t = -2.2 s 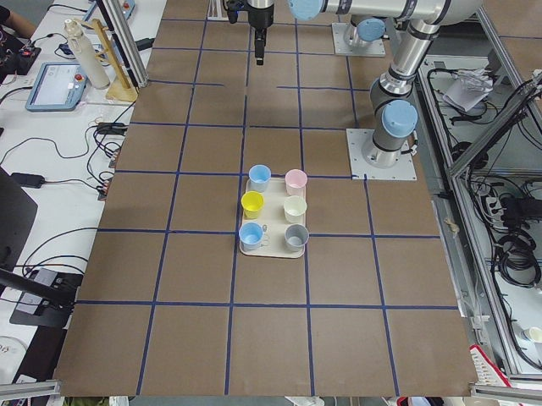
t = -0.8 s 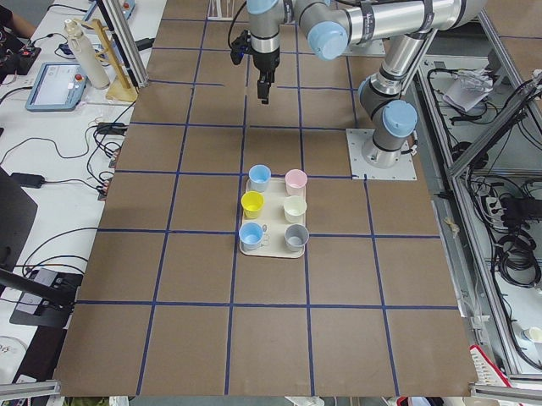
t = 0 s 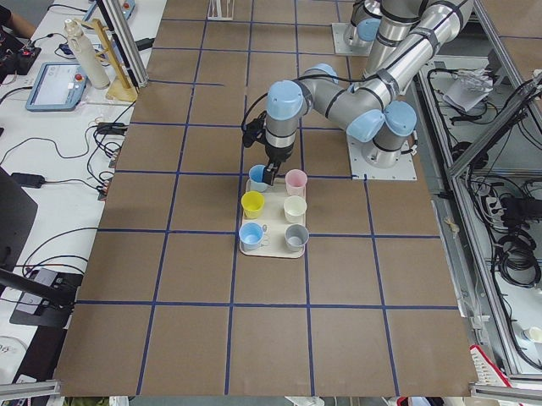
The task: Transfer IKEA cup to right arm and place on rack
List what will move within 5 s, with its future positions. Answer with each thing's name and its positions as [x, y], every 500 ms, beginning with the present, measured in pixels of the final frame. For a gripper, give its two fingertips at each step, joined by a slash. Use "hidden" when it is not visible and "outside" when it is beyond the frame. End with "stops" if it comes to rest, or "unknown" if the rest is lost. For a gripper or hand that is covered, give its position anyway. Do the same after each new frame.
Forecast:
cream plastic cup: [295, 209] [295, 209] [295, 209] [295, 209] [295, 209] [295, 206] [295, 197] [295, 188] hidden hidden [282, 46]
robot's left gripper: [271, 185]/[282, 164] [272, 209]/[286, 188] [279, 221]/[293, 200] [283, 224]/[296, 204] [283, 228]/[296, 208] [286, 225]/[294, 213] [289, 217]/[290, 215] [288, 205]/[288, 205] [286, 169]/[286, 168] [277, 106]/[277, 106] [279, 64]/[280, 63]
robot's right gripper: outside/[275, 1] outside/[269, 1] outside/[271, 8] outside/[271, 7] outside/[270, 6] outside/[270, 6] outside/[270, 7] stops

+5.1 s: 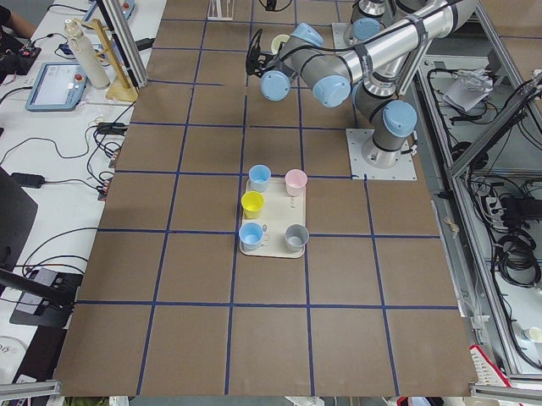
cream plastic cup: [282, 46] [282, 25] [282, 6] [283, 5] [283, 4] [283, 3] [284, 2] [284, 2] [284, 2] [284, 2] hidden
robot's left gripper: [280, 56]/[280, 55] [277, 22]/[277, 22] [280, 13]/[280, 12] [280, 11]/[280, 10] [280, 10]/[280, 9] [280, 8]/[281, 7] [281, 7]/[281, 6] [281, 7]/[281, 6] [281, 7]/[281, 6] [280, 14]/[282, 0] [278, 18]/outside
robot's right gripper: outside/[268, 11] outside/[268, 12] outside/[269, 11] outside/[270, 13] outside/[274, 12] outside/[278, 10] outside/[282, 8] outside/[282, 7] outside/[280, 4] outside outside

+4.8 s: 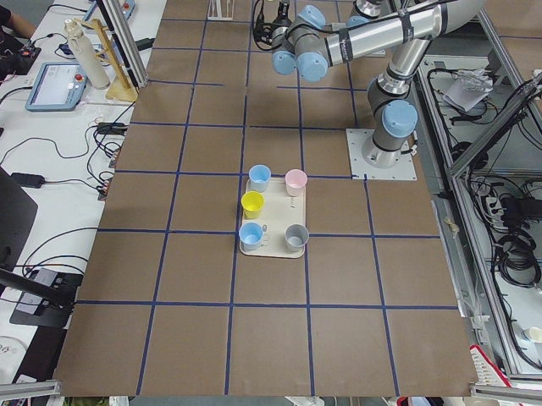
robot's left gripper: [279, 16]/outside [277, 23]/outside [271, 51]/[271, 27] [256, 93]/[257, 71] [251, 84]/[254, 67] [251, 61]/[254, 46] [254, 66]/[255, 50] [256, 71]/[256, 55] [253, 68]/[253, 52] [250, 64]/[252, 48] [255, 67]/[257, 50]

